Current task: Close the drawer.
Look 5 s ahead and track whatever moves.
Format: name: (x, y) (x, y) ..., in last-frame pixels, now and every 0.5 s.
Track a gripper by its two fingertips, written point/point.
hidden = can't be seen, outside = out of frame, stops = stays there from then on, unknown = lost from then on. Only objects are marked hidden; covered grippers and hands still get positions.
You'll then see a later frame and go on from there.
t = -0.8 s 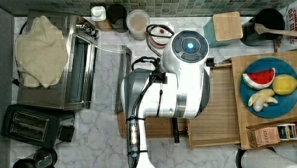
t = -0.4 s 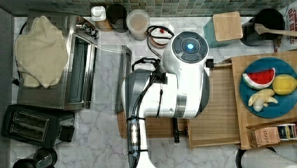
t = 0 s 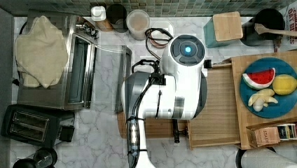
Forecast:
wooden drawer with black handle: (210, 106) (210, 106) (210, 106) (210, 106) (210, 106) (210, 106) (214, 106) (229, 105) (248, 103) (257, 102) (259, 102)
gripper: (169, 82)/(165, 79) (163, 87)/(159, 86) (154, 89)/(150, 89) (156, 90)/(152, 90) (159, 103)/(155, 103) (162, 107)/(159, 107) (174, 107)/(171, 107) (184, 106)/(181, 106) (208, 104)/(204, 103) (221, 102)/(217, 102) (220, 102)/(217, 102)

